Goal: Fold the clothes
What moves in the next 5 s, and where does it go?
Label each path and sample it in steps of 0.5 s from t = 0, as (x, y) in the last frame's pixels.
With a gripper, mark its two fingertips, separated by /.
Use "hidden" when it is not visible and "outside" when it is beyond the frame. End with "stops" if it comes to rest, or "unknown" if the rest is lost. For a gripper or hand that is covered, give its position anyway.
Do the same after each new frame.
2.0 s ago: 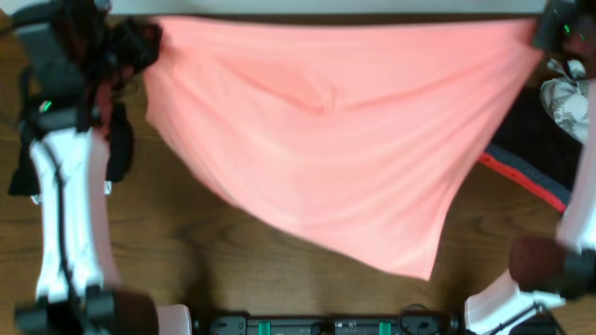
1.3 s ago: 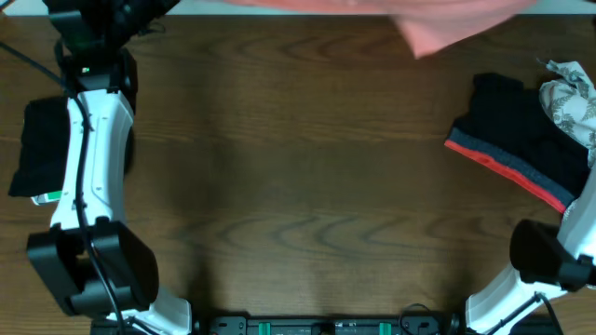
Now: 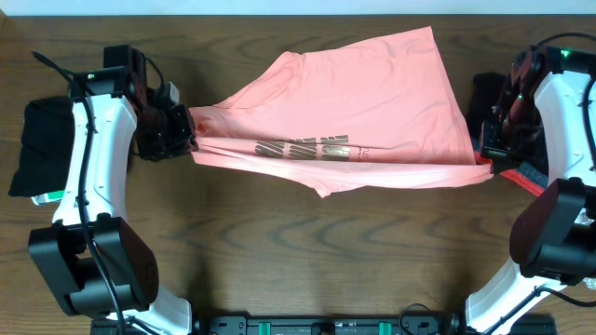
pink t-shirt: (352, 119) (349, 117) (347, 114) (345, 113) (345, 113) (345, 113) (339, 114) (329, 115) (319, 117) stops
robot's left gripper: (195, 147)/(196, 147) (185, 133)/(185, 133) (182, 121)/(183, 121) (187, 112)/(194, 109) (169, 114)/(197, 105) (196, 92)/(197, 92) (213, 102)/(214, 102) (215, 129)/(216, 129) (185, 145)/(188, 144) stops
robot's right gripper: (493, 171)/(493, 171) (493, 138)/(493, 138) (481, 113)/(481, 113) (458, 121)/(460, 121) (473, 104)/(483, 106) (462, 103)/(462, 103) (423, 143)/(423, 143) (422, 148)/(422, 148) (421, 147)/(421, 147) (420, 146)/(420, 146) (410, 90)/(410, 90)

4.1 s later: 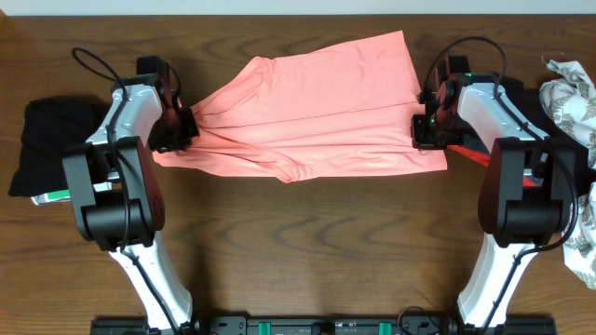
robot's left gripper: (186, 145)/(189, 144) (188, 144)/(190, 144) (188, 144)/(190, 144) (188, 145)/(191, 144) (199, 144)/(202, 143) (202, 145)/(205, 144) stops
robot's right gripper: (421, 147)/(421, 147) (419, 143)/(419, 143) (406, 94)/(406, 94) (403, 123)/(403, 123) (410, 105)/(410, 105) (410, 123)/(410, 123) (414, 148)/(414, 148) (410, 111)/(423, 111) (424, 29)/(437, 29) (406, 55)/(422, 57) (406, 55)/(416, 56)

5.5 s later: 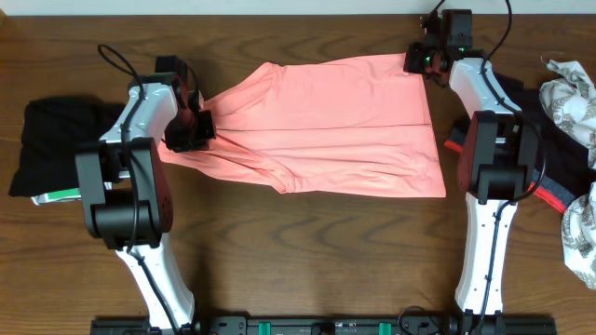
robot's left gripper: (207, 144)/(208, 144) (199, 111)/(202, 110) (221, 82)/(239, 80) (247, 73)/(264, 69) (273, 55)/(286, 48) (272, 69)/(285, 60) (271, 72)/(284, 64) (276, 68)/(286, 62) (283, 65)/(284, 64) (277, 85)/(278, 85) (271, 63)/(272, 62)
robot's right gripper: (409, 59)/(409, 59) (416, 56)/(416, 56) (416, 53)/(416, 53) (411, 74)/(411, 74) (412, 67)/(412, 67) (412, 68)/(412, 68) (412, 69)/(412, 69) (412, 69)/(412, 69) (412, 69)/(412, 69) (413, 71)/(413, 71) (418, 74)/(418, 74)

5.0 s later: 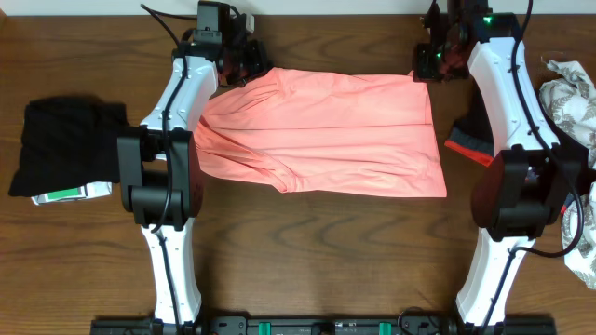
pink t-shirt: (316, 133) (316, 133) (316, 133) (316, 133) (315, 134) (314, 135) (312, 139) (310, 145) (306, 150) stops
robot's left gripper: (271, 63)/(272, 62) (269, 69)/(276, 66) (278, 70)/(287, 67) (281, 72)/(289, 68) (287, 73)/(287, 73) (274, 82)/(275, 81) (264, 95)/(265, 94) (262, 112)/(263, 112) (260, 130)/(261, 130) (254, 134)/(260, 133) (252, 135)/(258, 133)
robot's right gripper: (418, 74)/(418, 74) (418, 74)/(418, 74) (418, 74)/(418, 74) (418, 75)/(418, 75) (418, 75)/(418, 75) (420, 78)/(420, 78) (433, 94)/(433, 94) (434, 107)/(434, 107) (430, 135)/(430, 135) (433, 146)/(433, 146) (432, 154)/(439, 155)

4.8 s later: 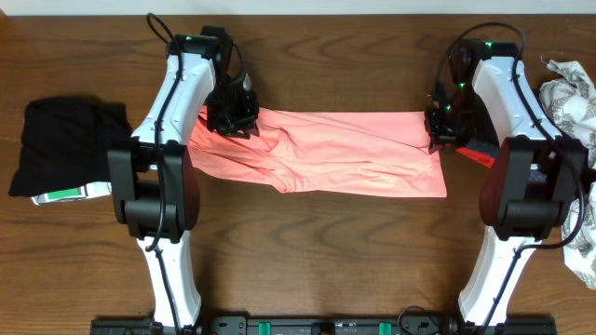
robot's left gripper: (251, 135)/(258, 133) (267, 126)/(268, 125) (313, 120)/(314, 120) (306, 136)/(307, 136) (304, 141)/(305, 141) (304, 142)/(305, 142) (299, 142)/(300, 142) (175, 92)/(202, 89) (161, 131)/(185, 123) (162, 140)/(185, 132) (182, 135)/(183, 135)
robot's right gripper: (431, 152)/(438, 152) (422, 148)/(422, 148) (402, 169)/(402, 169) (403, 177)/(403, 177) (411, 146)/(411, 146) (427, 160)/(427, 160) (429, 170)/(429, 170) stops

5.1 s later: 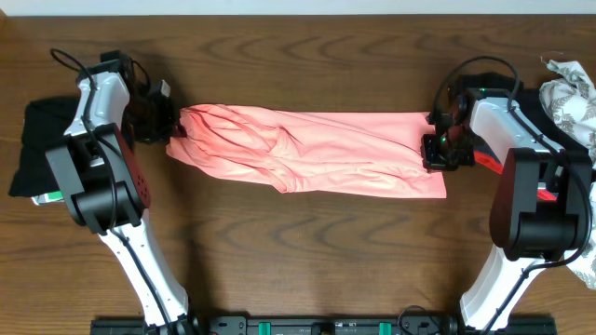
pink t-shirt: (307, 151) (294, 148) (278, 149) (275, 151) (284, 150) (295, 151) stops
robot's left gripper: (185, 134)/(185, 134) (160, 115)/(161, 114) (125, 126)/(126, 126) (156, 121)/(158, 121) (217, 122)/(218, 122) (261, 133)/(261, 133) (273, 135)/(277, 137) (276, 130)/(292, 135) (268, 133)/(282, 137) (240, 130)/(254, 130) (251, 151)/(264, 151)
robot's right gripper: (429, 170)/(429, 170) (429, 163)/(434, 163) (445, 124)/(452, 125) (451, 126)/(458, 126) (451, 126)/(458, 126) (451, 126)/(458, 126) (451, 127)/(458, 127) stops

